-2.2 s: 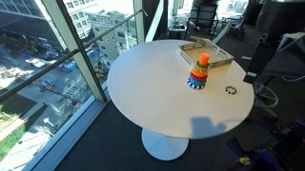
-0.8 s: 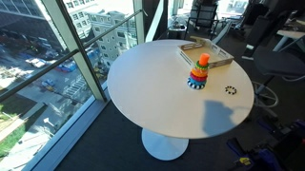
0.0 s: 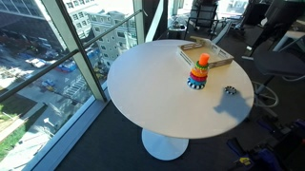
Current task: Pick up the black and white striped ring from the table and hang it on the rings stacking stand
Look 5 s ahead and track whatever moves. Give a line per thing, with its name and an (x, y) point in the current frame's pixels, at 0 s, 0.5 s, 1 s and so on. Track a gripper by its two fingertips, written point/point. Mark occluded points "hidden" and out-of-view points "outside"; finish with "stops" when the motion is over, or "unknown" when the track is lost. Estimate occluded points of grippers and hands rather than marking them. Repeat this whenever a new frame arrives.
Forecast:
gripper: (265, 51)/(248, 56) (262, 57)/(246, 62) (262, 57)/(246, 62) (268, 61)/(250, 64) (260, 71)/(242, 72) (251, 80)/(234, 80) (247, 84)/(230, 84) (243, 87)/(227, 87) (241, 88)/(225, 88) stops

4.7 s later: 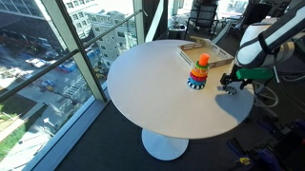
black and white striped ring: (231, 90) (231, 90) (231, 89) (232, 82) (234, 71) (233, 60) (229, 53) (225, 50) (220, 51) (216, 54) (213, 55)
gripper: (240, 89)/(224, 89) (238, 90)/(225, 90) (236, 90)/(225, 89) (237, 83)/(226, 83) (240, 72)/(229, 71) (239, 61)/(227, 60) (235, 54)/(223, 52) (230, 49)/(218, 48) (226, 51)/(213, 50) (221, 54)/(209, 53) (217, 56)/(206, 54)

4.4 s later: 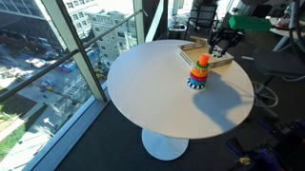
black and white striped ring: (216, 54) (213, 54) (210, 55) (207, 56) stops
gripper: (222, 54)/(210, 53) (218, 56)/(206, 54) (216, 55)/(204, 54) (213, 56)/(201, 55) (211, 57)/(200, 56) (217, 54)/(200, 54) (218, 54)/(201, 54) (220, 52)/(202, 52) (223, 52)/(205, 51) (223, 53)/(206, 52) (223, 54)/(205, 54)

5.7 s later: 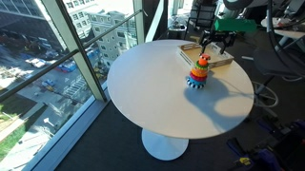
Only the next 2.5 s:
black and white striped ring: (204, 57) (203, 63) stops
gripper: (221, 54)/(203, 53) (220, 55)/(202, 55) (220, 56)/(202, 55) (225, 54)/(207, 54) (246, 52)/(226, 56) (271, 49)/(249, 53)

